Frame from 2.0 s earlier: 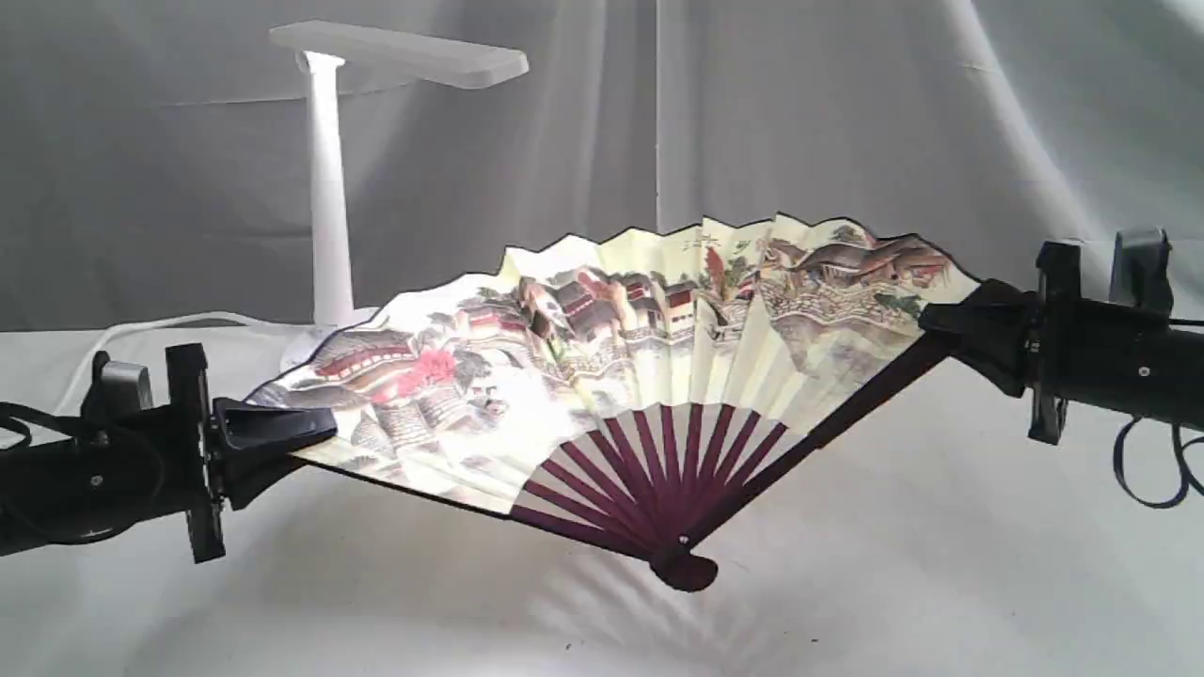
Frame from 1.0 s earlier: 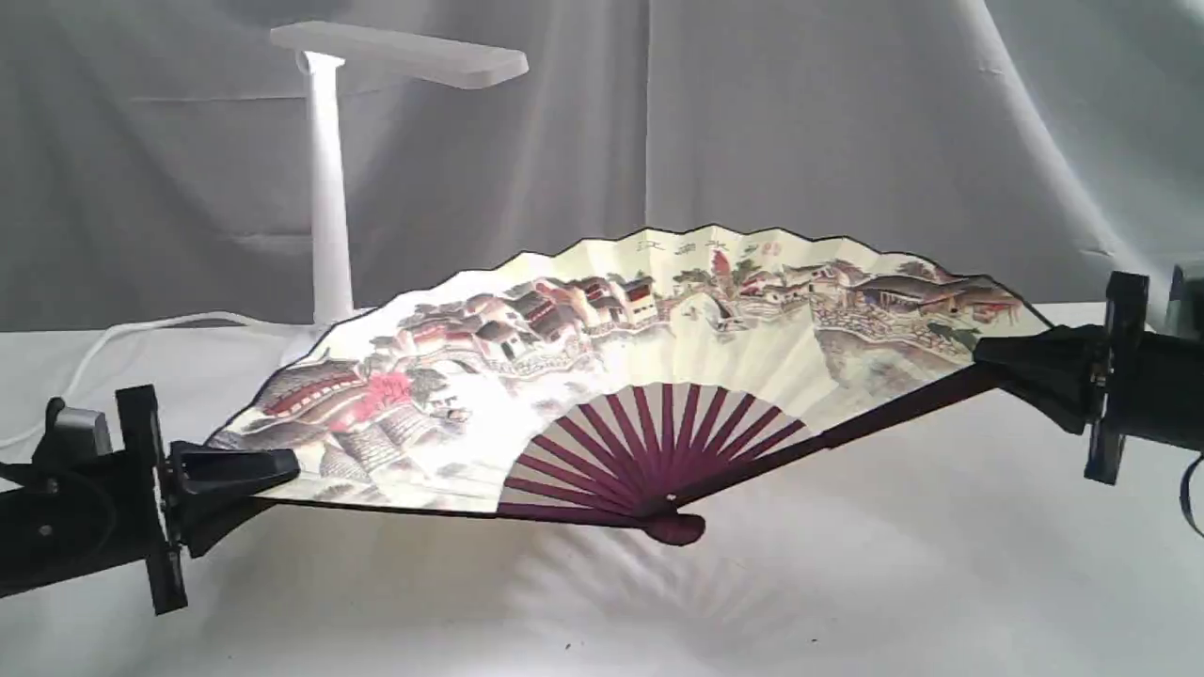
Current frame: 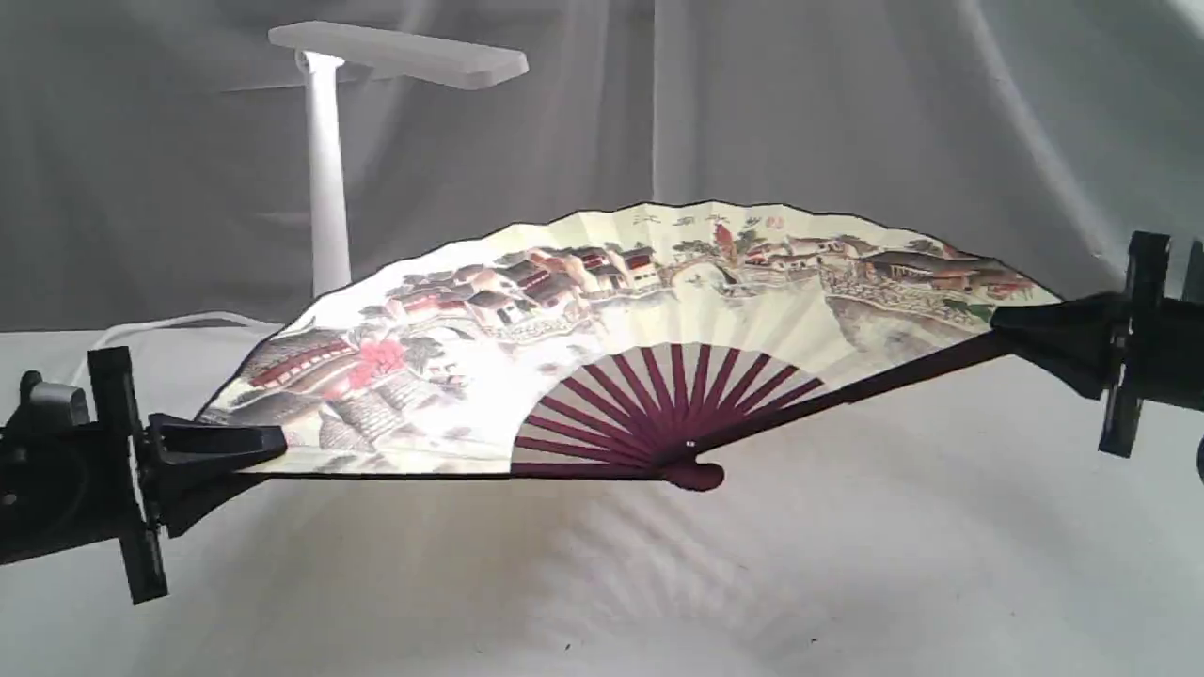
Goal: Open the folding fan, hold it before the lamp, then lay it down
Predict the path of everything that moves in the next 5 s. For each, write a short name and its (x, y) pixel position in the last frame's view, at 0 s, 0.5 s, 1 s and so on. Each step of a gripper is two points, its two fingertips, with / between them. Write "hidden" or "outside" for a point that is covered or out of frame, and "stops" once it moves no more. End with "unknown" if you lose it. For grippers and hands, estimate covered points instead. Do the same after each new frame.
painted folding fan: (628, 340) (626, 258) (609, 198) (599, 181) (596, 167) (595, 168) (596, 170) (598, 207) (602, 295) (612, 395) (623, 469)
robot's left gripper: (277, 448)/(277, 445) (233, 318)/(233, 316) (193, 251)/(192, 248) (181, 234)/(180, 231) (170, 208)/(169, 205) (169, 212)/(169, 209) (170, 214)/(169, 211) (172, 221)/(172, 218) (187, 349)/(186, 346) (208, 527)/(208, 525) (216, 641)/(217, 638)
robot's right gripper: (1008, 315)/(1008, 323) (1029, 246)/(1027, 255) (1027, 176)/(1025, 185) (1019, 153)/(1017, 163) (1021, 147)/(1018, 157) (1020, 146)/(1018, 155) (1020, 146)/(1018, 155) (1020, 146)/(1018, 155) (1001, 252)/(1000, 261) (999, 381)/(999, 389) (1005, 484)/(1006, 492)

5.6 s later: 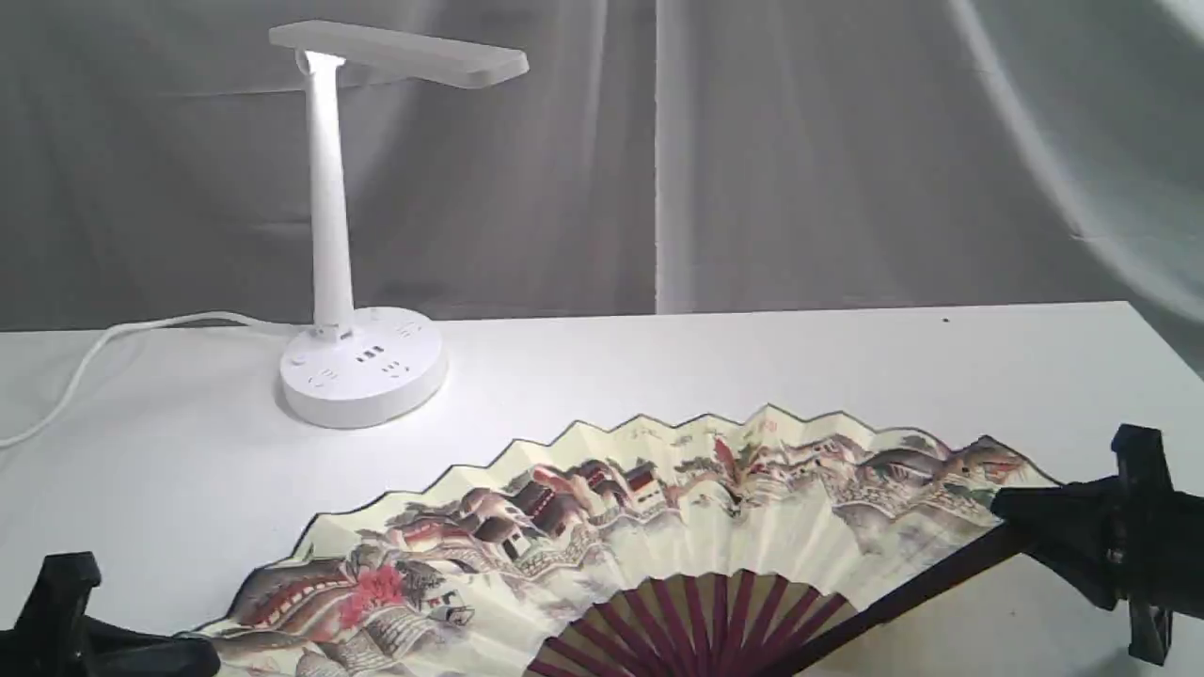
robot's left gripper: outside/(214, 649) outside/(213, 650) outside/(199, 665) (79, 607)/(161, 540) (96, 505)/(169, 456) (126, 483)/(136, 479) (129, 482)/(132, 480) (109, 495)/(112, 493) (107, 495)/(110, 494) (105, 491)/(109, 489) outside
robot's right gripper: (1001, 489)/(1004, 511) (984, 462)/(1005, 546) (987, 495)/(1029, 579) (1138, 428)/outside (1049, 326)/(1103, 321) (1012, 253)/(1028, 238) (1099, 137)/(1104, 116) (978, 125)/(967, 93) (1066, 155)/(1080, 171) (977, 213)/(977, 213) (1019, 266)/(1019, 266)

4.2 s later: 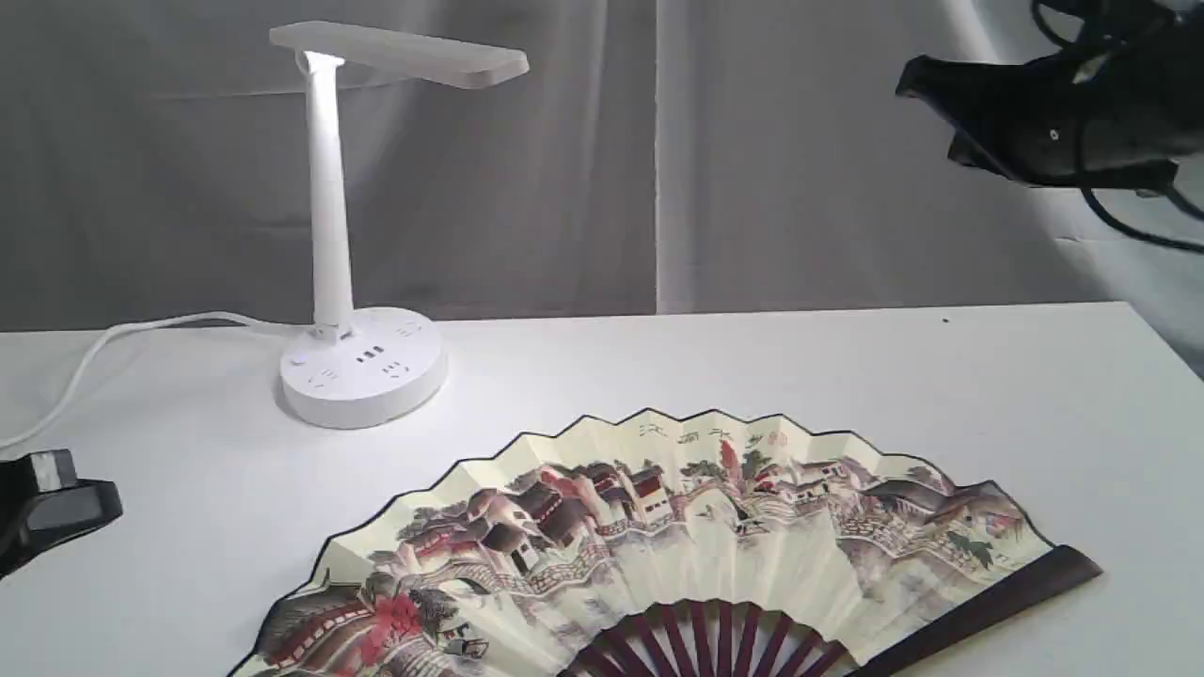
robot's left gripper: (107, 495)/(110, 494) (32, 474)/(32, 474) outside outside (113, 262)/(114, 262) (17, 516)/(17, 516) outside outside outside outside outside
robot's right gripper: (963, 153)/(964, 153) (1017, 229)/(1017, 229) (1005, 293)/(1005, 293) (980, 317)/(980, 317) (980, 316)/(980, 316) (979, 317)/(979, 317) (1017, 268)/(1017, 268) (1145, 173)/(1145, 173) outside outside outside

